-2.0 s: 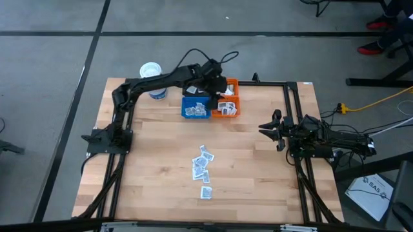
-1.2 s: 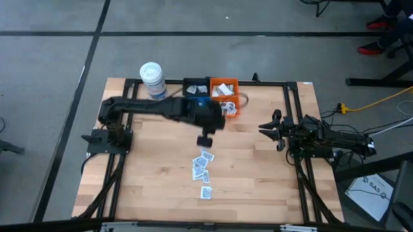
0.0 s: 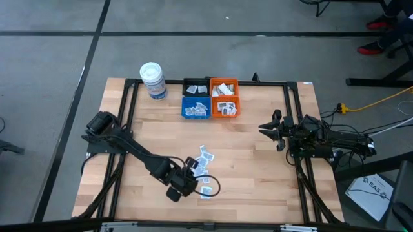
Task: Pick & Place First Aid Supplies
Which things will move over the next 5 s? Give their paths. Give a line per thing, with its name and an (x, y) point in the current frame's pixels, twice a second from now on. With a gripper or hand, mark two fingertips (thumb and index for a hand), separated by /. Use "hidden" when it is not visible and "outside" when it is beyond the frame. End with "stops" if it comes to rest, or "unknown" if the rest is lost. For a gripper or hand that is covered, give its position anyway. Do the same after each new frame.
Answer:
robot's left gripper: (194, 180)/(192, 182) (200, 170)/(198, 178) (201, 170)/(200, 178) (201, 168)/(201, 173) (201, 173)/(201, 173) (210, 178)/(210, 178) (217, 162)/(217, 162) (219, 137)/(219, 137) (213, 99)/(213, 99) (202, 83)/(202, 83) (201, 83)/(201, 83)

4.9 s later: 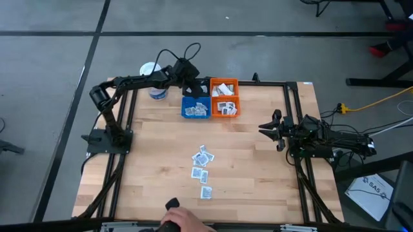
robot's left gripper: (201, 83)/(201, 83) (200, 81)/(202, 84) (204, 84)/(206, 88) (209, 106)/(210, 112) (207, 141)/(206, 147) (193, 162)/(191, 168) (185, 166)/(183, 172) (192, 171)/(191, 177) (199, 173)/(197, 179) (198, 174)/(197, 178) (195, 182)/(195, 183)

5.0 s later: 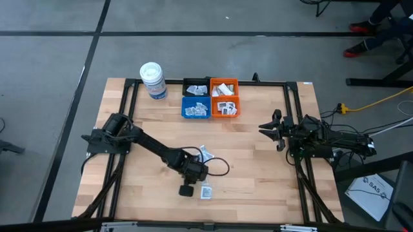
square white wipe packet: hidden hidden hidden hidden hidden (197, 80) hidden hidden (192, 90) hidden (192, 89)
robot's left gripper: (196, 182)/(196, 182) (203, 178)/(203, 178) (210, 168)/(210, 168) (214, 143)/(214, 143) (214, 89)/(215, 89) (199, 82)/(199, 83) (198, 81)/(198, 82) (198, 80)/(201, 85) (205, 86)/(206, 91) (208, 105)/(208, 111) (207, 136)/(205, 142)

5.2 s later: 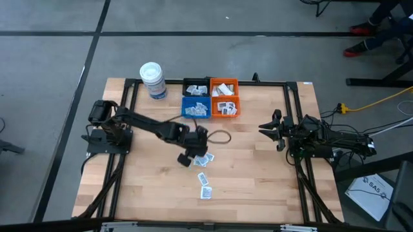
square white wipe packet: (203, 160) (203, 160) (203, 160) (202, 159) (202, 158) (202, 155) (200, 141) (200, 121) (198, 98) (196, 75) hidden
hand on the left: outside outside outside outside outside outside outside outside outside (169, 231)/(164, 223) (167, 222)/(165, 210)
hand on the right: outside outside outside outside outside outside outside outside outside (244, 193)/(221, 184) (351, 206)/(330, 166)
robot's left gripper: (204, 147)/(201, 152) (196, 155)/(192, 159) (195, 154)/(191, 159) (197, 157)/(193, 161) (197, 158)/(194, 161) (193, 158)/(193, 158) (194, 146)/(194, 146) (199, 127)/(199, 128) (196, 104)/(196, 104) (197, 79)/(197, 79) (194, 74)/(194, 74)

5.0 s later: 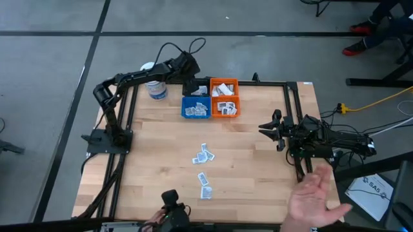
hand on the right: (351, 206)/(330, 166) (360, 203)/(340, 164) (344, 193)/(325, 161) (351, 198)/(332, 170) outside outside outside outside outside outside outside
robot's left gripper: (194, 74)/(194, 74) (194, 72)/(195, 72) (197, 81)/(197, 81) (196, 84)/(197, 85) (198, 84)/(198, 89) (205, 96)/(204, 100) (209, 125)/(207, 130) (207, 158)/(204, 161) (207, 176)/(203, 179) (207, 173)/(204, 177) (203, 172)/(201, 176)

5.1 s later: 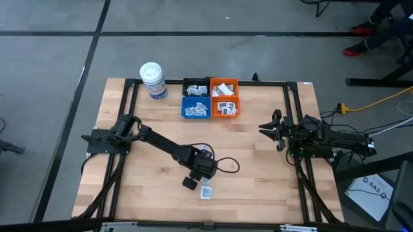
robot's left gripper: (204, 172)/(202, 176) (204, 174)/(204, 175) (204, 180)/(204, 180) (206, 178)/(206, 178) (194, 180)/(194, 180) (201, 183)/(201, 183) (204, 178)/(201, 184) (206, 177)/(203, 185) (204, 177)/(201, 184) (201, 182)/(201, 182) (201, 178)/(201, 178)

